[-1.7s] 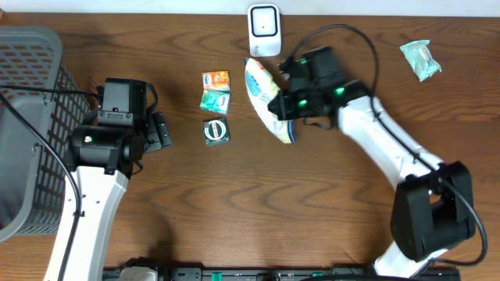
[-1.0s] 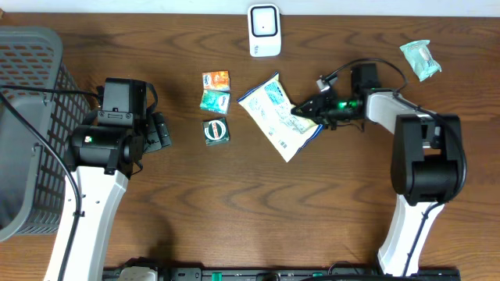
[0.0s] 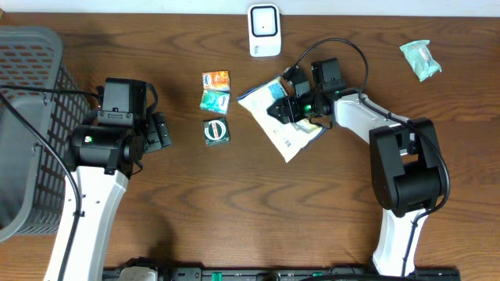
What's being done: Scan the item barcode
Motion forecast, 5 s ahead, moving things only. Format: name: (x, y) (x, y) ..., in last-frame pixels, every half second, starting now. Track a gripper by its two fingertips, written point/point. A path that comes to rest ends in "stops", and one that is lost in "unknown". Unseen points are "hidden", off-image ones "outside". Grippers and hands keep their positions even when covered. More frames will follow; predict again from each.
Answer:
yellow and white snack bag: (281, 118) (284, 95) (287, 74) (296, 78) (305, 83) (335, 103) (319, 114) (302, 118) (302, 119) (299, 118) (291, 75)
robot's right gripper: (271, 111)/(284, 106) (277, 101)/(277, 101) (280, 30)/(280, 30) (281, 25)/(281, 25) (299, 61)/(299, 61) (342, 91)/(342, 91) (295, 111)/(310, 103) (264, 110)/(292, 91) (294, 103)/(323, 97) (292, 120)/(311, 117) (294, 83)/(295, 83)

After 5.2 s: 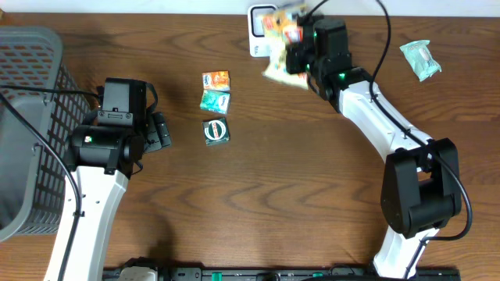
yellow and white snack bag: (287, 46) (280, 20) (274, 16) (318, 17) (392, 28) (400, 43) (408, 57) stops
small teal tissue pack: (215, 101) (215, 101) (215, 101) (215, 101) (215, 101) (215, 101) (215, 101) (215, 101) (223, 106) (238, 116) (244, 118)
pale mint wipes packet: (420, 59) (420, 59) (420, 59) (420, 59) hidden hidden (432, 58) stops
robot's right gripper: (289, 40)/(289, 40) outside (276, 3)/(276, 3) outside (406, 38)/(445, 39) (356, 39)/(387, 38) (256, 59)/(280, 54) (214, 86)/(237, 84) (223, 100)/(229, 99) (261, 121)/(279, 116) (241, 104)/(259, 91)

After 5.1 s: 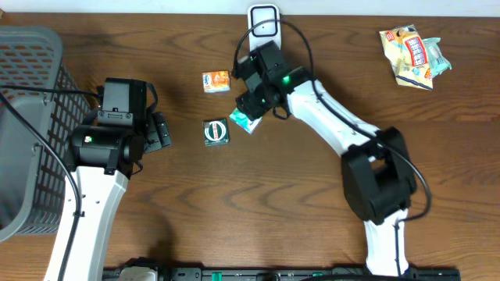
small teal tissue pack: (245, 119) (246, 119) (266, 97) (286, 74) (291, 67) (287, 69) hidden hidden hidden hidden hidden
robot's right gripper: (240, 110)/(256, 97) (246, 118)/(249, 116) (256, 89)/(256, 89) (292, 65)/(292, 65) (294, 64)/(294, 64) (288, 68)/(288, 68) (266, 18)/(266, 18) (280, 10)/(280, 10) (282, 13)/(282, 13) (367, 14)/(367, 14) (460, 64)/outside

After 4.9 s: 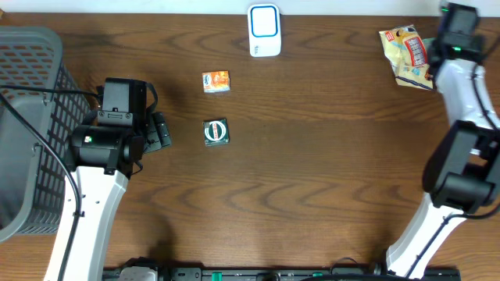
small orange tissue pack: (216, 81) (216, 81) (216, 81) (216, 81) (215, 81) (214, 82) (214, 81) (227, 79) (235, 79) (231, 82) (226, 85)
robot's right gripper: (455, 53)/(490, 52) (408, 54)/(442, 58) (319, 36)/(345, 35) (223, 44)/(252, 51) (207, 68)/(230, 85) (208, 72)/(226, 92) (215, 85)/(221, 92) (241, 73)/(245, 77) (234, 73)/(248, 80) (239, 80)/(245, 82) (233, 84)/(233, 84)

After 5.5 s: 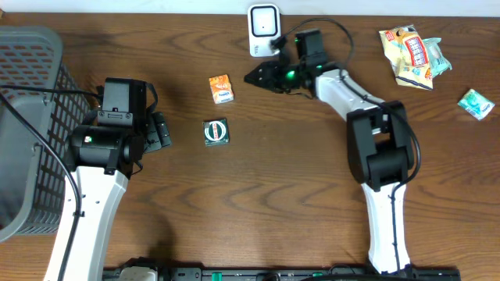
small orange tissue pack: (221, 89) (221, 89) (221, 89) (220, 91) (255, 70) (280, 66) (271, 68) (240, 72) (249, 60) (263, 19) (266, 15)
robot's right gripper: (245, 79)/(253, 82) (222, 89)/(237, 87) (220, 82)/(235, 80) (223, 89)/(223, 89) (261, 68)/(261, 68) (283, 65)/(283, 65) (277, 66)/(277, 66) (236, 71)/(236, 71) (255, 49)/(255, 49) (267, 15)/(267, 15) (269, 20)/(269, 20)

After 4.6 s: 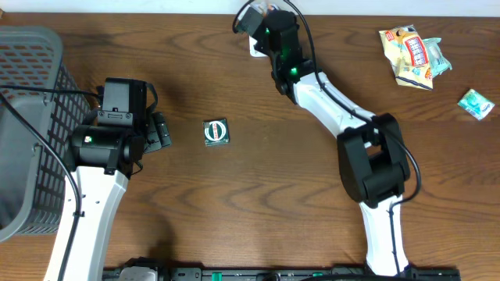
small orange tissue pack: (266, 11) (266, 16) hidden hidden (451, 105) stops
robot's right gripper: (270, 14)/(270, 14) (269, 18)/(269, 18) (309, 16)/(309, 16) (435, 45)/(435, 45) (439, 72)/(477, 68) (366, 55)/(395, 55) (281, 72)/(297, 75) (217, 116)/(251, 109) (200, 130)/(235, 124) (203, 136)/(233, 130) (221, 132)/(244, 128)

